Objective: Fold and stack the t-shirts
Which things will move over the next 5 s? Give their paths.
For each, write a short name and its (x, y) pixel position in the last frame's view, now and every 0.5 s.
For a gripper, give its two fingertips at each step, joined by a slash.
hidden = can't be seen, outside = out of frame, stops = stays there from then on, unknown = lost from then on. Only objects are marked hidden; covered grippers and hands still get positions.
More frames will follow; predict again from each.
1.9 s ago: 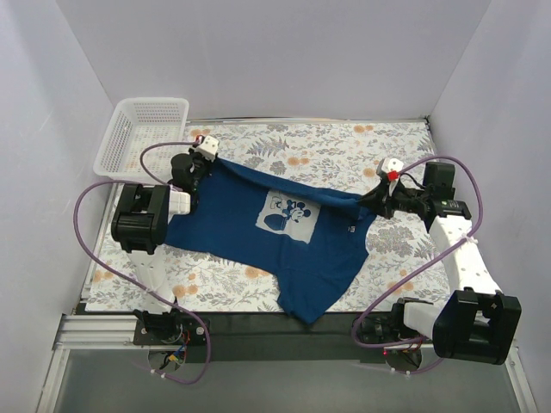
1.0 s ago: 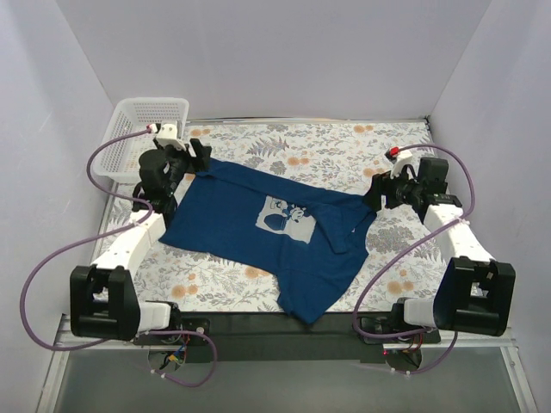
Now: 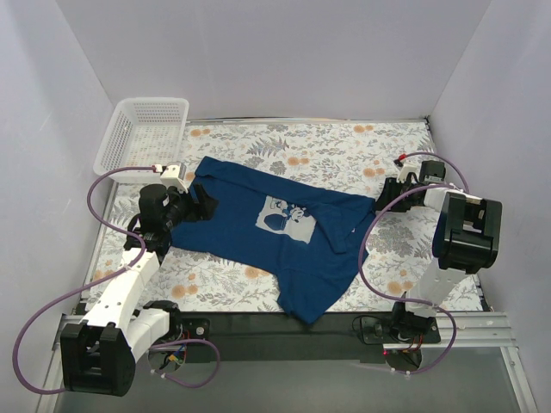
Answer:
navy blue t-shirt with cartoon print: (275, 228) (288, 225) (300, 223) (323, 212) (337, 205) stops
robot's right gripper: (373, 207)/(381, 207) (378, 208)/(380, 208) (396, 188)/(398, 188) (409, 163)/(411, 163) (411, 156)/(429, 152) (385, 154)/(398, 147) (377, 158)/(388, 155) (378, 165)/(385, 163) (378, 167)/(382, 166) (380, 159)/(387, 157) (380, 166)/(387, 164)

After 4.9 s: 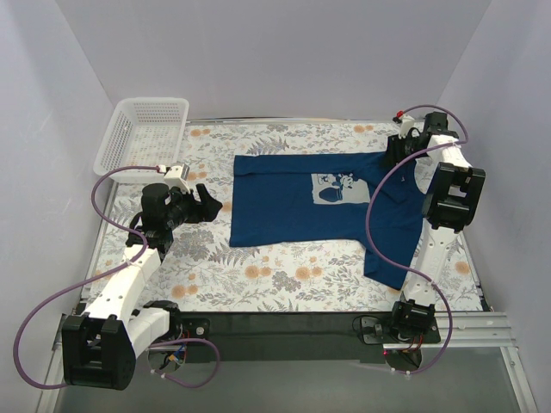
robot's right gripper: (380, 166)/(387, 164) (381, 166)/(387, 165) (381, 169)/(387, 168) (381, 170)/(386, 169) (381, 173)/(382, 173) (378, 178)/(379, 178) (371, 203)/(372, 201) (373, 201)/(376, 197) (374, 192)/(382, 191) (369, 196)/(375, 196) (366, 196)/(368, 196)

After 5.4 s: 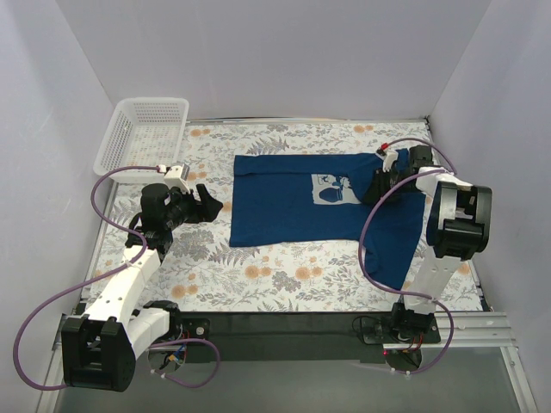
robot's right gripper: (361, 199)/(365, 199) (362, 199)/(367, 197) (363, 194)/(370, 190) (361, 198)/(368, 194) (358, 200)/(364, 196) (360, 200)/(362, 199) (352, 199)/(353, 199) (349, 200)/(350, 199) (372, 174)/(379, 172) (399, 152)/(406, 152) (402, 148)/(409, 149)

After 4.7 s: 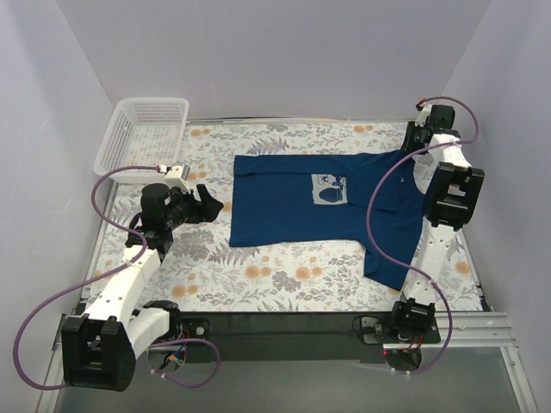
robot's left gripper: (203, 203)/(222, 204) (204, 204)/(223, 204) (204, 204)/(223, 204) (204, 205)/(223, 205) (213, 220)/(228, 214) (229, 256)/(246, 249) (228, 248)/(239, 241) (233, 239)/(235, 237) (237, 235)/(240, 233) stops
robot's right gripper: (401, 150)/(408, 151) (400, 152)/(406, 153) (406, 154)/(407, 154) (401, 153)/(420, 153) (374, 180)/(392, 164) (374, 232)/(386, 211) (377, 237)/(389, 216) (383, 249)/(393, 226) (396, 276)/(398, 253) (398, 295)/(398, 272) (399, 286)/(400, 276)

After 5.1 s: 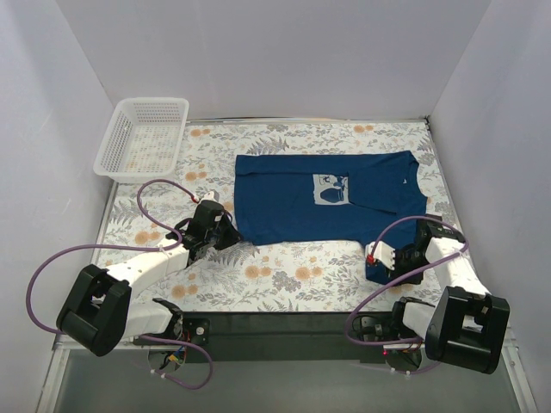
navy blue t-shirt with cartoon print: (337, 204) (335, 201) (334, 197) (333, 191) (333, 188) (332, 187) stops
robot's left gripper: (240, 237)/(243, 236) (240, 237)/(243, 236) (242, 222)/(245, 220) (233, 202)/(235, 200) (230, 195)/(232, 194) (233, 190)/(235, 189) (234, 184)/(236, 183) (233, 186)/(236, 185) stops
robot's right gripper: (400, 283)/(400, 278) (401, 260)/(401, 257) (395, 233)/(396, 232) (403, 210)/(404, 209) (410, 193)/(411, 192) (412, 178)/(413, 177) (412, 173)/(413, 173) (412, 169)/(413, 168) (408, 164)/(410, 163) (403, 159)/(404, 159) (404, 153)/(405, 153)

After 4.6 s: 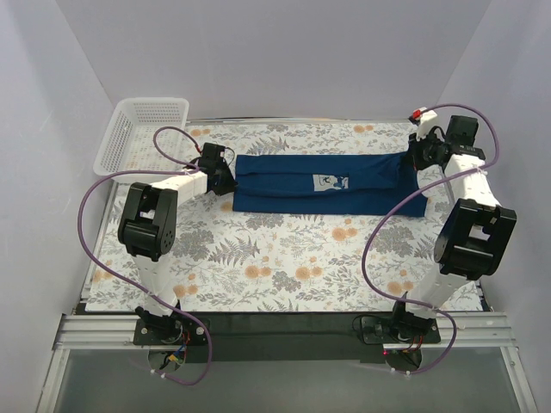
robot's left gripper: (233, 190)/(235, 188) (233, 189)/(235, 188) (233, 188)/(235, 187) (233, 188)/(235, 187) (232, 189)/(235, 188) (232, 187)/(235, 186) (229, 185)/(239, 180) (216, 157)/(237, 150) (198, 183)/(223, 181) (192, 188)/(218, 187) (192, 189)/(218, 187)
robot's right gripper: (403, 159)/(405, 158) (403, 153)/(404, 153) (404, 154)/(406, 154) (400, 153)/(401, 152) (401, 148)/(402, 147) (399, 152)/(401, 151) (391, 136)/(400, 134) (385, 172)/(394, 170) (374, 177)/(384, 176) (378, 175)/(386, 175) (380, 175)/(390, 175)

